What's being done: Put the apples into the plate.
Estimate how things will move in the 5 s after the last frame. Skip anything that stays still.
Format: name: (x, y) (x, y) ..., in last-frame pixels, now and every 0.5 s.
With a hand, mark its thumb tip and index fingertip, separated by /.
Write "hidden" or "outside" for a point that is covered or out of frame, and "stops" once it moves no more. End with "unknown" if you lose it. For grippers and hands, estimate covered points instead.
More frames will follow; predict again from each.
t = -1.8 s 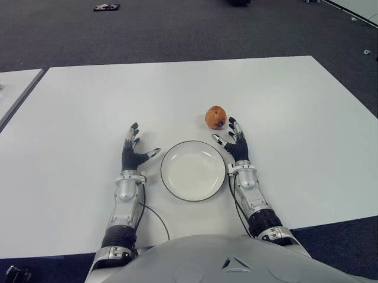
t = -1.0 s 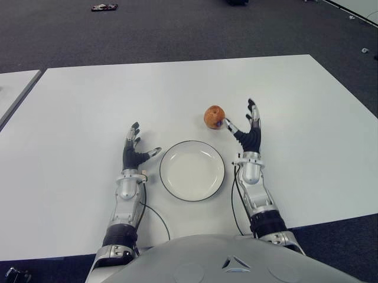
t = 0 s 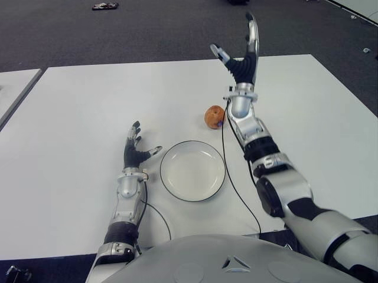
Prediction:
right robot hand: (211, 45)/(248, 13) (193, 65)/(220, 33) (180, 85)/(198, 53) (188, 98)/(204, 67) (196, 106)/(211, 76) (202, 112)/(217, 84) (202, 117)/(216, 90) (198, 124)/(209, 97) (195, 129)/(204, 102) stops

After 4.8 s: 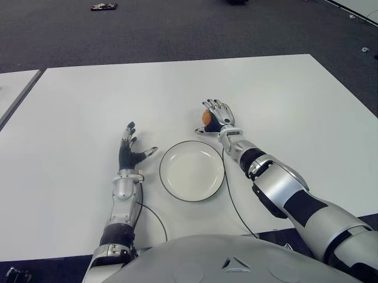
orange-red apple: (213, 117) (214, 118) (214, 118) (216, 118) (217, 118) (217, 118) (217, 118) (217, 116) (217, 98) (217, 80) (211, 98)
right robot hand: (196, 130)/(203, 103) (196, 131)/(204, 103) (199, 130)/(206, 103) (202, 127)/(209, 104) (204, 123)/(212, 107) (205, 122)/(213, 107) (204, 122)/(213, 108) (205, 119)/(214, 106) (204, 99)/(215, 86) (203, 82)/(215, 65) (197, 103)/(206, 80)

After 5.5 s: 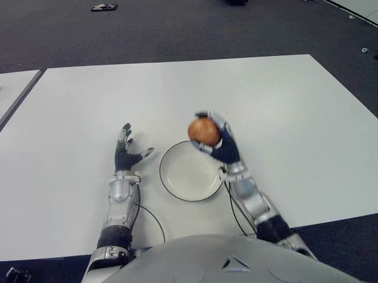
orange-red apple: (204, 132) (201, 150) (198, 156) (195, 163) (198, 163) (190, 168) stops
right robot hand: (192, 142)/(196, 114) (189, 157)/(191, 132) (187, 165)/(187, 140) (184, 173)/(183, 148) (186, 172)/(186, 149) (189, 173)/(190, 135) (190, 174)/(191, 131) (189, 175)/(190, 133) (191, 169)/(193, 131) (212, 138)/(218, 112) (232, 124)/(243, 107)

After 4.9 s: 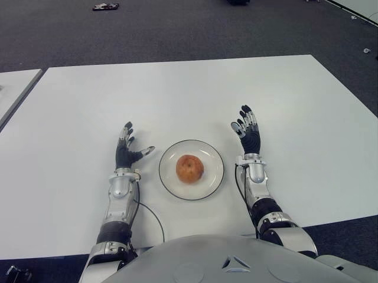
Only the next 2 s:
right robot hand: (232, 124)/(243, 106) (232, 123)/(245, 109) (228, 125)/(243, 110) (225, 127)/(240, 111) (222, 130)/(237, 113)

